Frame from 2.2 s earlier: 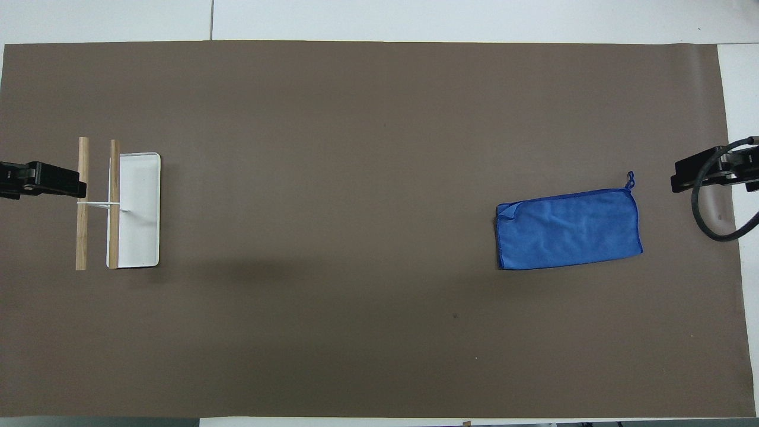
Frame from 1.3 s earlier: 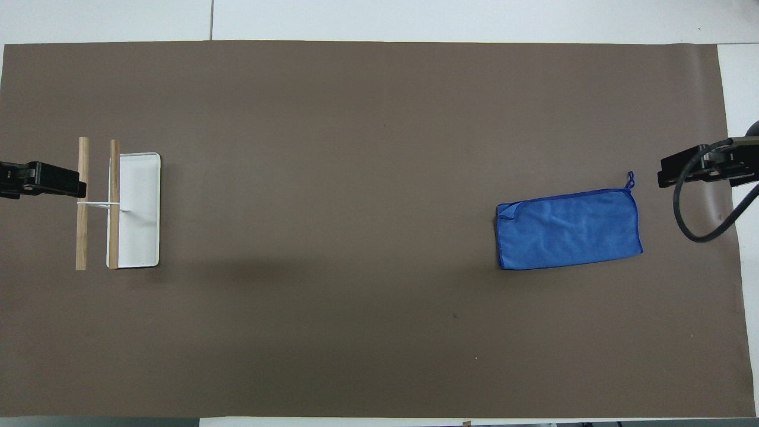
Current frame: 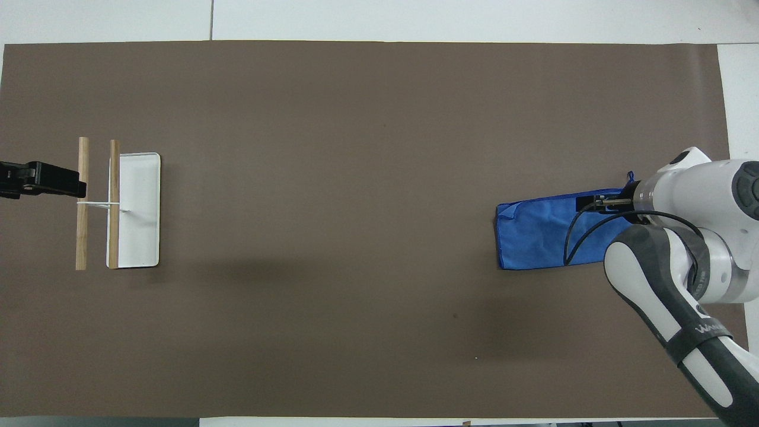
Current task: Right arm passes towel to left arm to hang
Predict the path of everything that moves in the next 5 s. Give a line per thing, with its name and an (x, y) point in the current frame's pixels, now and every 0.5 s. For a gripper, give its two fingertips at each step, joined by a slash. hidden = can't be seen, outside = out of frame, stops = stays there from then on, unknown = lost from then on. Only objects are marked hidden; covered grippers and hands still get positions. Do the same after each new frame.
blue towel: (570, 229) (570, 229) (570, 229) (569, 227) (563, 212) (509, 186) (436, 160) (346, 155) (260, 153) (246, 163) (230, 175)
robot's left gripper: (81, 190)/(20, 192) (81, 190)/(20, 192) (81, 190)/(20, 192) (81, 190)/(20, 192) (81, 190)/(20, 192) (81, 190)/(20, 192) (81, 190)/(20, 192) (85, 191)/(24, 193) (141, 178)/(88, 196) (205, 157)/(172, 202) (216, 167)/(200, 221)
robot's right gripper: (625, 206)/(580, 206) (619, 214)/(577, 215) (605, 216)/(564, 218) (589, 220)/(574, 222) (588, 208)/(587, 208) (552, 163)/(550, 163) (447, 143)/(446, 141) (337, 134)/(336, 132) (270, 138)/(270, 136) (250, 153)/(250, 150) (238, 158)/(238, 156)

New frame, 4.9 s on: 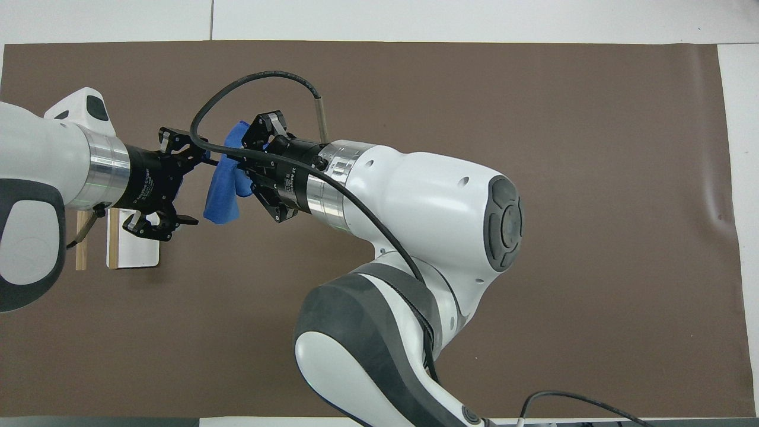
blue towel: (230, 174) (229, 177) (228, 178) (227, 179) (224, 181) (211, 187) (190, 185) (155, 174) (107, 177) (90, 181) (96, 185)
robot's left gripper: (215, 164)/(196, 217) (209, 172)/(203, 227) (212, 168)/(215, 220) (218, 182)/(219, 190) (206, 176)/(206, 177) (180, 159)/(180, 160) (127, 134)/(127, 135) (86, 131)/(86, 132) (15, 143)/(15, 144) outside (8, 192)/(7, 193)
robot's right gripper: (238, 159)/(237, 157) (235, 161)/(235, 159) (235, 162)/(235, 160) (234, 164)/(234, 161) (235, 164)/(235, 161) (249, 164)/(245, 149) (393, 142)/(354, 107) (530, 136)/(482, 126) (571, 157)/(517, 152) (641, 165)/(579, 164) (745, 184)/(672, 179)

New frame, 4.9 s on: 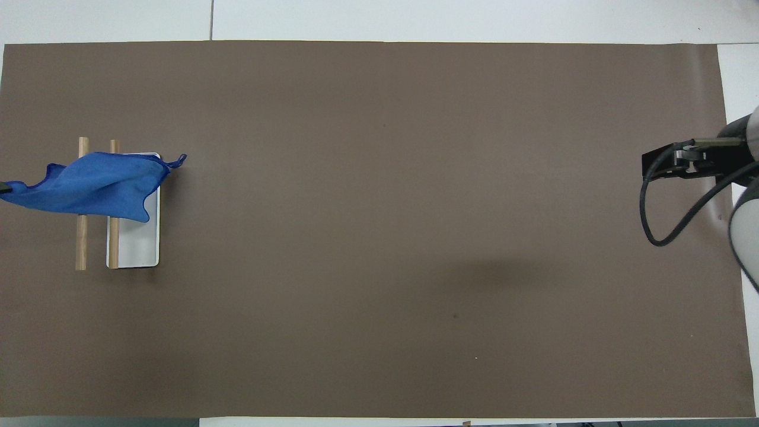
blue towel: (95, 185) (98, 186) (110, 185) stops
robot's left gripper: (5, 189)/(5, 190) (1, 193)/(1, 194) (1, 181)/outside outside (77, 134)/(35, 165) (112, 159)/(54, 173) (110, 176)/(49, 185) (103, 184)/(42, 192) (85, 181)/(23, 191) stops
robot's right gripper: (719, 177)/(650, 175) outside/(689, 186) (757, 201)/(686, 193) (753, 202)/(683, 195) (755, 202)/(685, 195) stops

